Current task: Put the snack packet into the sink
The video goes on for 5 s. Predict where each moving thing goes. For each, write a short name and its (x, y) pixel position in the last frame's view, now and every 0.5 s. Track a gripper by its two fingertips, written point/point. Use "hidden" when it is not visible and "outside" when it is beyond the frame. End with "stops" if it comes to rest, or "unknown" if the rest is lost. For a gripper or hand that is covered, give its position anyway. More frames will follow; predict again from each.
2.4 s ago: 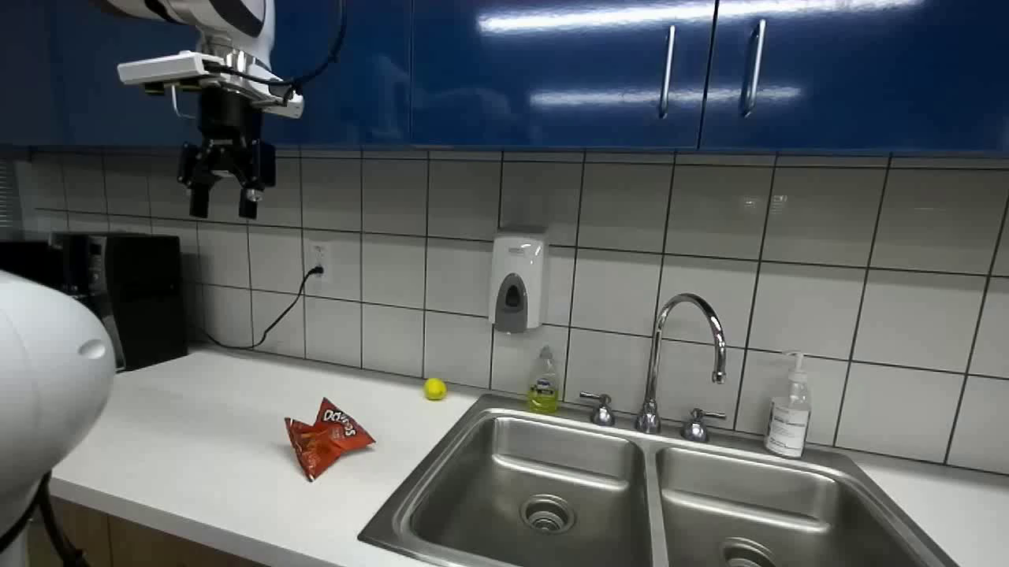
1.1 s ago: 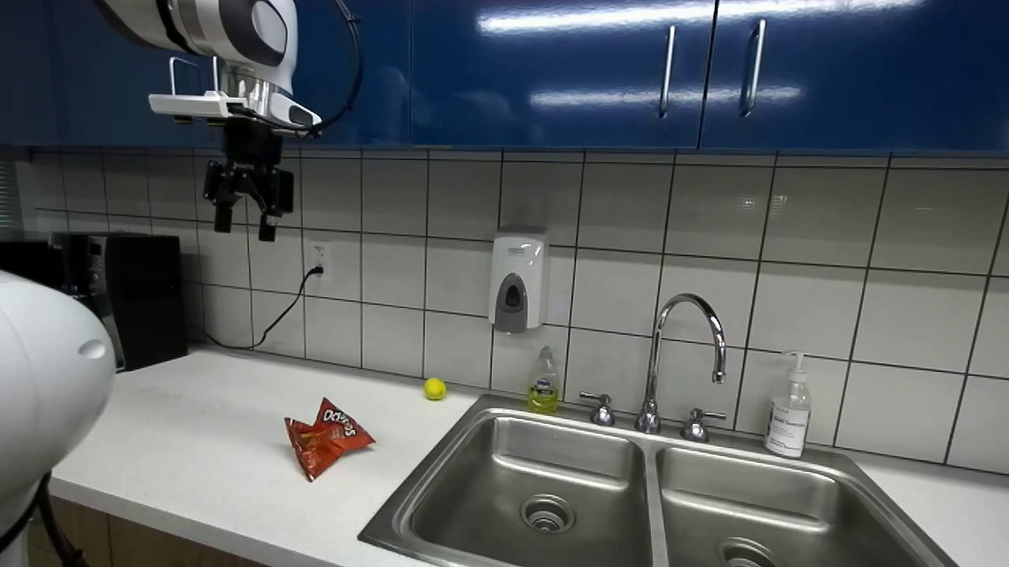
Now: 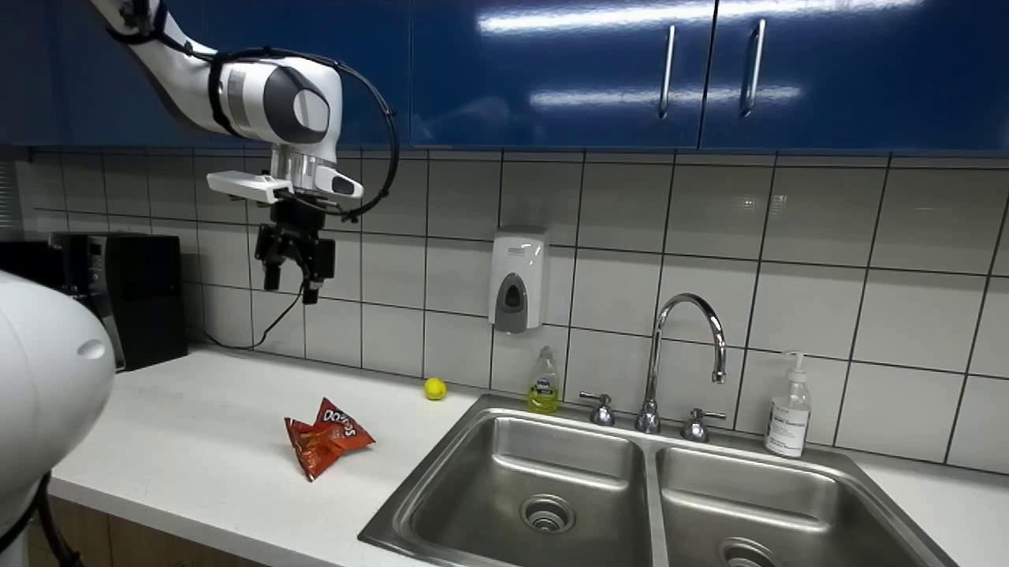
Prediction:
gripper: (311, 303)/(272, 290) (332, 350)/(295, 336) (342, 389)/(307, 372) (341, 414)/(307, 394) (345, 429)/(314, 406) (344, 438)/(316, 413) (346, 443)/(321, 416) (342, 447)/(319, 419) (331, 445)/(319, 429) (320, 442)/(320, 442) (320, 444)/(319, 443)

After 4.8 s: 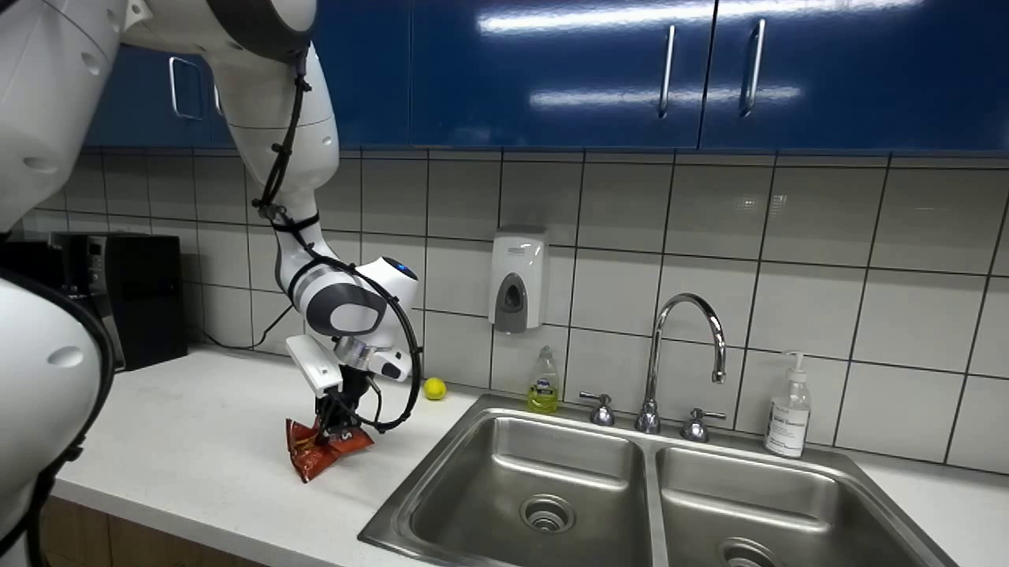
red Doritos snack packet: (323, 443) (322, 444) (323, 434) (327, 419) (335, 403) (342, 387) (372, 390) (412, 396) (446, 404) (454, 406) (461, 414)
gripper: (319, 443)/(319, 443) (320, 445)/(320, 445) (322, 437)/(322, 437) (322, 413)/(321, 412) (323, 392)/(323, 391) (340, 383)/(340, 383) (368, 385)/(367, 385) (409, 392)/(408, 392) (446, 401)/(446, 401) (449, 402)/(448, 402) (454, 408)/(454, 408)

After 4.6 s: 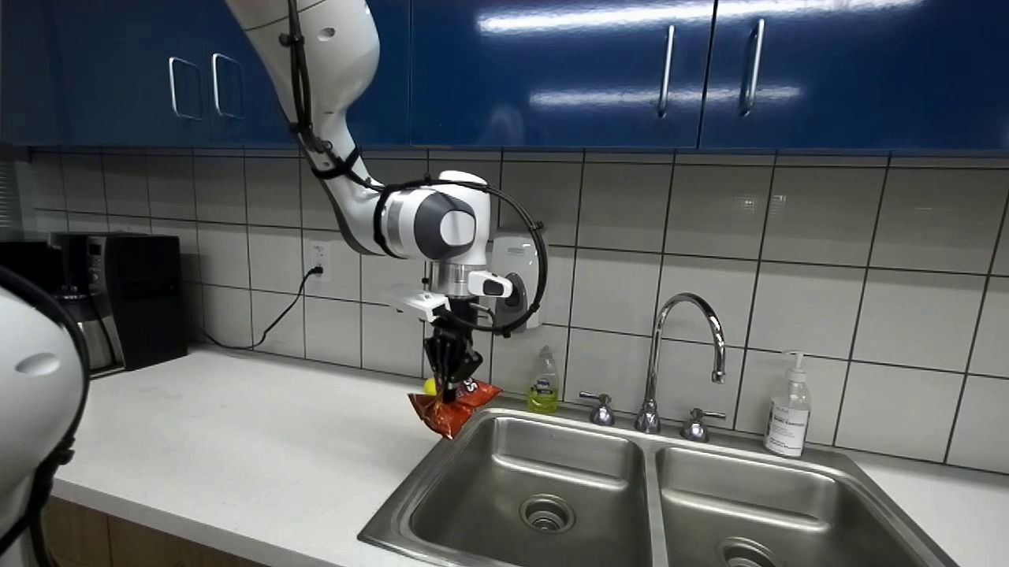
red Doritos snack packet: (454, 406) (464, 418) (497, 447) (513, 479) (527, 508) (533, 532) (536, 540) stops
gripper: (449, 402)/(448, 402) (460, 411)/(460, 411) (491, 442)/(491, 442) (508, 477)/(508, 477) (521, 505)/(521, 505) (527, 529)/(527, 529) (529, 543)/(529, 542) (540, 544)/(526, 532) (556, 520)/(525, 496) (556, 493)/(521, 471) (539, 477)/(497, 460)

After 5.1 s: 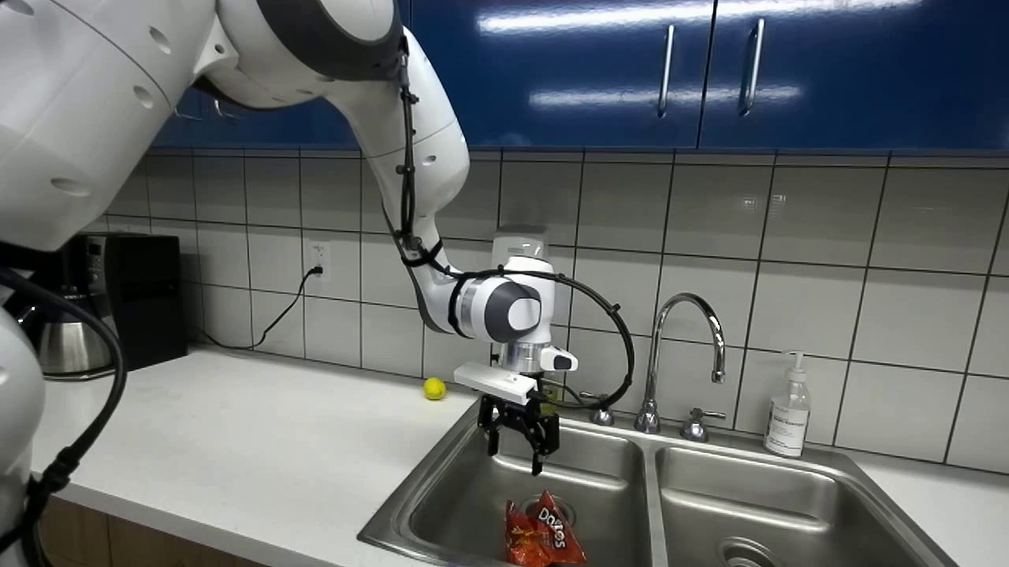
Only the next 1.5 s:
gripper: (536, 474)/(494, 458) (513, 458)/(465, 443) (479, 452)/(425, 438) (449, 439)/(391, 427)

